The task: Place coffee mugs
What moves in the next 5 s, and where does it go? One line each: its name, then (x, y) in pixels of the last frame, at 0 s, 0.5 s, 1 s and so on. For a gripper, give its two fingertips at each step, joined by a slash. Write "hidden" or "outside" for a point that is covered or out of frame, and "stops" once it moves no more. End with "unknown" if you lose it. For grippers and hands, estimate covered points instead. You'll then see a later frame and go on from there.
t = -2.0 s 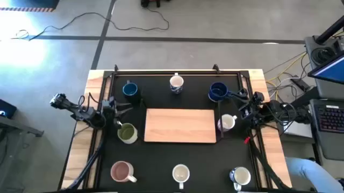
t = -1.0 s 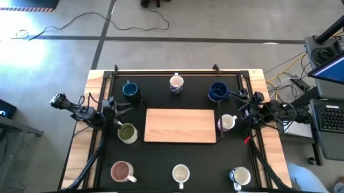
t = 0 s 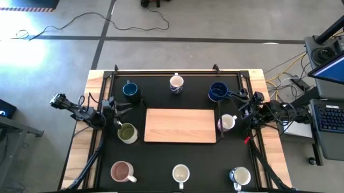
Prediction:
left gripper: (133, 108)/(131, 104) (133, 108)/(131, 104) (133, 108)/(131, 104) (133, 108)/(131, 104) (133, 108)/(131, 104) (133, 108)/(131, 104) (132, 108)/(131, 104) (130, 106)/(129, 102) (129, 107)/(128, 102) (127, 108)/(128, 102) (126, 109)/(127, 101)

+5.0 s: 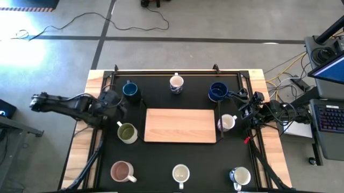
dark teal mug: (132, 92) (132, 92) (132, 92) (132, 92) (132, 92) (133, 92) (133, 87) (137, 83) (147, 83) (153, 90) (155, 102)
left gripper: (126, 109)/(127, 101) (132, 103)/(135, 97) (132, 99)/(138, 93) (133, 99)/(138, 92) (133, 99)/(138, 94) (135, 97)/(137, 95) (135, 91)/(137, 89) (139, 88)/(140, 85) (148, 88)/(150, 86) (153, 95)/(154, 93) (154, 106)/(156, 103)

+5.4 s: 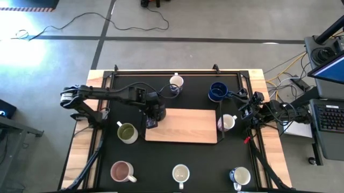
left gripper: (156, 114)/(157, 112) (155, 115)/(157, 112) (154, 116)/(157, 111) (154, 115)/(158, 109) (156, 111)/(161, 103) (163, 105)/(168, 97) (167, 96)/(173, 89) (170, 89)/(175, 82) (171, 88)/(174, 85) (171, 87)/(173, 86) (172, 98)/(173, 96)

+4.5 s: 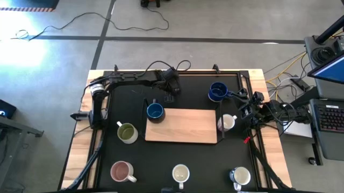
white mug with blue pattern: hidden hidden (176, 106) (174, 109) (173, 111) stops
left gripper: (171, 87)/(173, 86) (172, 98)/(173, 96) (173, 108)/(174, 106) (171, 111)/(173, 110) (170, 113)/(172, 112) (170, 114)/(171, 112) (169, 115)/(171, 112) (167, 116)/(173, 110) (164, 113)/(171, 106) (156, 109)/(162, 102) (153, 109)/(158, 101)

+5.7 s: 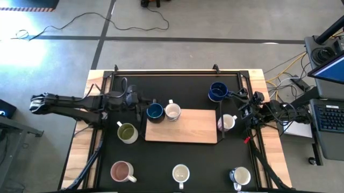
navy blue mug: (218, 92) (218, 92) (218, 92) (218, 92) (218, 92) (218, 92) (218, 92) (218, 92) (218, 92) (216, 89) (208, 85)
right gripper: (227, 95)/(229, 91) (228, 93)/(230, 88) (228, 92)/(230, 85) (223, 92)/(224, 84) (216, 93)/(216, 84) (217, 91)/(213, 84) (217, 90)/(211, 84) (217, 91)/(211, 85) (215, 90)/(211, 87) (211, 87)/(210, 85) (204, 82)/(202, 81)

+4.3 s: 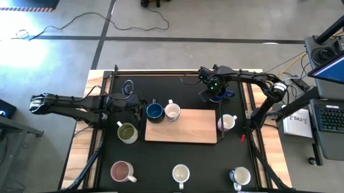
navy blue mug: (218, 92) (214, 84) (199, 86) (195, 103) (199, 113) (204, 114) stops
right gripper: (213, 90)/(211, 88) (209, 82)/(207, 80) (196, 83)/(194, 81) (194, 99)/(192, 97) (198, 108)/(196, 106) (201, 110)/(199, 108) (202, 110)/(200, 108) (204, 112)/(200, 107) (205, 111)/(199, 105) (207, 110)/(202, 103) (210, 111)/(206, 103)

